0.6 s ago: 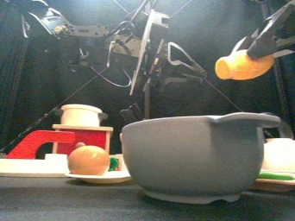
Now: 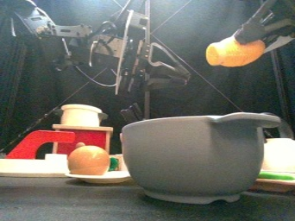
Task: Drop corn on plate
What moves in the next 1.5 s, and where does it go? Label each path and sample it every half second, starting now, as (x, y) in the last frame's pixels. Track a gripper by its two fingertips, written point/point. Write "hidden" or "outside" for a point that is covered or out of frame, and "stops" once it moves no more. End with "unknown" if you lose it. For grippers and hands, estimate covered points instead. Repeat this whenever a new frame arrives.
yellow toy corn cob: (235, 52) (220, 45) (242, 98) (264, 122)
left gripper: (190, 77)/(187, 83) (171, 72)/(168, 80) (142, 54)/(141, 62) (128, 54)/(127, 61)
right gripper: (238, 42)/(232, 48) (217, 33)/(222, 42) (229, 95)/(240, 97) (249, 118)/(259, 119)

